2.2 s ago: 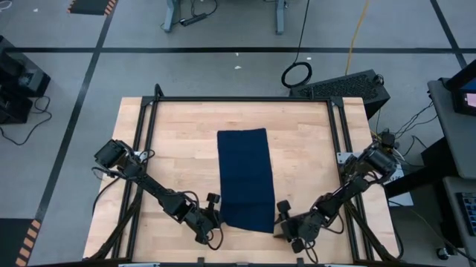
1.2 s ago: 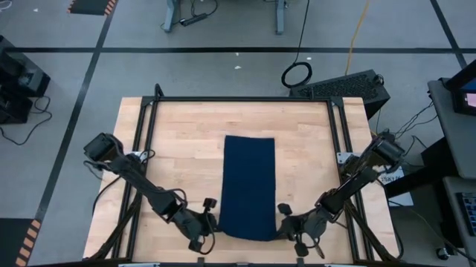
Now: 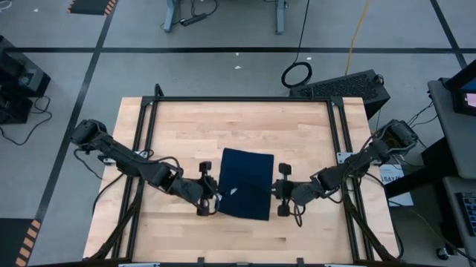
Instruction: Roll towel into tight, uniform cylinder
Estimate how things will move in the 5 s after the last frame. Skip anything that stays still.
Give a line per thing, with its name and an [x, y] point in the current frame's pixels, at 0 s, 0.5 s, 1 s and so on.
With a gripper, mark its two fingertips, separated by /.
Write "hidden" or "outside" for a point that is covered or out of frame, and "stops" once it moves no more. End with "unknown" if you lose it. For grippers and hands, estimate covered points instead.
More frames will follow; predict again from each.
navy blue towel: [245, 184] [245, 185] [246, 179] [246, 179] [247, 182] [248, 185] [249, 189] [250, 195] [249, 200] stops
robot's left gripper: [224, 190]/[224, 190] [224, 212]/[224, 213] [236, 164]/[236, 164] [233, 177]/[233, 177] [224, 209]/[224, 209] [223, 225]/[223, 225] [226, 193]/[227, 193] [227, 223]/[227, 223] [223, 220]/[223, 220] [220, 195]/[220, 196] [219, 190]/[219, 190]
robot's right gripper: [263, 190]/[263, 189] [274, 217]/[274, 216] [265, 173]/[265, 173] [267, 178]/[267, 178] [271, 199]/[271, 199] [281, 220]/[281, 220] [274, 199]/[274, 199] [290, 221]/[290, 221] [290, 221]/[290, 221] [275, 188]/[275, 188] [268, 181]/[269, 181]

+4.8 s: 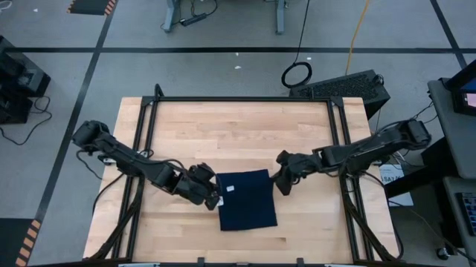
navy blue towel: [247, 200] [247, 200] [246, 194] [245, 193] [240, 189] [237, 186] stops
robot's left gripper: [218, 188]/[218, 188] [220, 186]/[220, 186] [219, 177]/[220, 178] [220, 175]/[220, 175] [219, 168]/[219, 169] [214, 164]/[215, 165] [202, 158]/[209, 162] [199, 160]/[204, 165] [202, 163]/[207, 165] [206, 164]/[210, 165] [213, 162]/[213, 162]
robot's right gripper: [270, 180]/[270, 180] [268, 178]/[268, 178] [267, 170]/[267, 170] [267, 168]/[267, 168] [265, 168]/[269, 164] [266, 171]/[270, 166] [267, 173]/[271, 168] [266, 178]/[269, 173] [261, 178]/[265, 174] stops

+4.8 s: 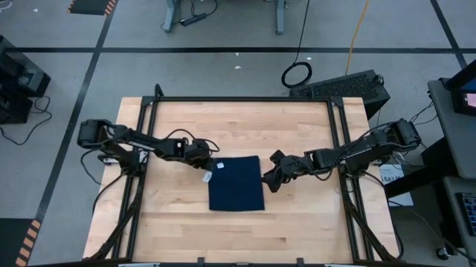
navy blue towel: [236, 183] [236, 182] [235, 180] [234, 177] [234, 176] [234, 176] [237, 175] [247, 175] [251, 174] stops
robot's left gripper: [210, 164]/[211, 165] [214, 160]/[214, 161] [214, 157]/[214, 157] [212, 151]/[215, 152] [213, 153]/[217, 156] [218, 194]/[222, 197] [214, 189]/[218, 192] [207, 172]/[210, 177] [226, 179]/[228, 183] [231, 183]/[233, 188] [229, 172]/[231, 176]
robot's right gripper: [259, 180]/[263, 176] [260, 185]/[263, 180] [248, 194]/[248, 194] [249, 197]/[249, 197] [255, 182]/[255, 182] [252, 159]/[252, 159] [261, 170]/[261, 170] [273, 183]/[273, 183] [276, 173]/[276, 173] [281, 185]/[281, 185] [278, 196]/[278, 196]

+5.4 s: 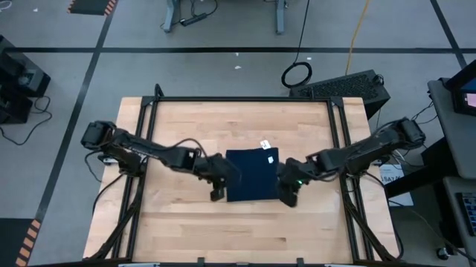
navy blue towel: [254, 175] [254, 175] [254, 175] [254, 175] [252, 177] [253, 184] [255, 188] [258, 190] [261, 192] stops
robot's left gripper: [232, 179]/[233, 184] [229, 201]/[228, 211] [234, 199]/[230, 212] [235, 199]/[233, 209] [235, 199]/[233, 206] [235, 206]/[235, 206] [233, 212]/[233, 212] [233, 204]/[233, 204] [237, 208]/[237, 208] [238, 207]/[237, 212] [232, 210]/[227, 221]
robot's right gripper: [276, 189]/[276, 188] [281, 205]/[279, 200] [279, 202]/[277, 193] [279, 201]/[277, 192] [277, 198]/[276, 194] [276, 204]/[276, 204] [279, 215]/[279, 215] stops

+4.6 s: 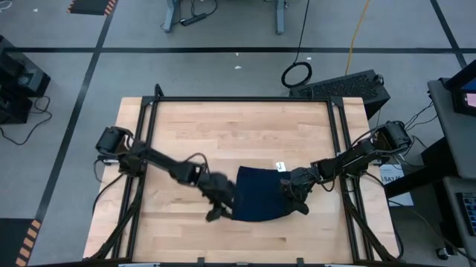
navy blue towel: [261, 194] [261, 194] [260, 194] [260, 194] [258, 200] stops
robot's right gripper: [283, 215]/[283, 215] [282, 213]/[282, 213] [281, 213]/[281, 213] [280, 212]/[280, 212] [273, 212]/[273, 212] [276, 218]/[276, 218] [286, 228]/[286, 228] [287, 227]/[287, 227] [286, 228]/[286, 225] [288, 228]/[284, 214] [283, 230]/[279, 218]

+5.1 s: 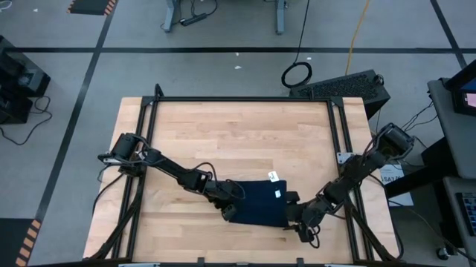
robot's left gripper: [235, 212]/[235, 212] [235, 212]/[235, 212] [233, 218]/[233, 218] [230, 210]/[230, 210] [232, 204]/[233, 205] [232, 206]/[231, 211] [228, 213]/[225, 220] [227, 223]/[223, 239] [229, 223]/[228, 236] [231, 225]/[231, 226] [232, 220]/[232, 220]
robot's right gripper: [283, 230]/[280, 220] [281, 229]/[281, 228] [283, 233]/[283, 233] [282, 225]/[282, 225] [279, 224]/[279, 224] [279, 224]/[279, 224] [277, 224]/[277, 224] [276, 222]/[276, 222] [273, 221]/[273, 221] [272, 220]/[272, 220] [270, 215]/[270, 212]

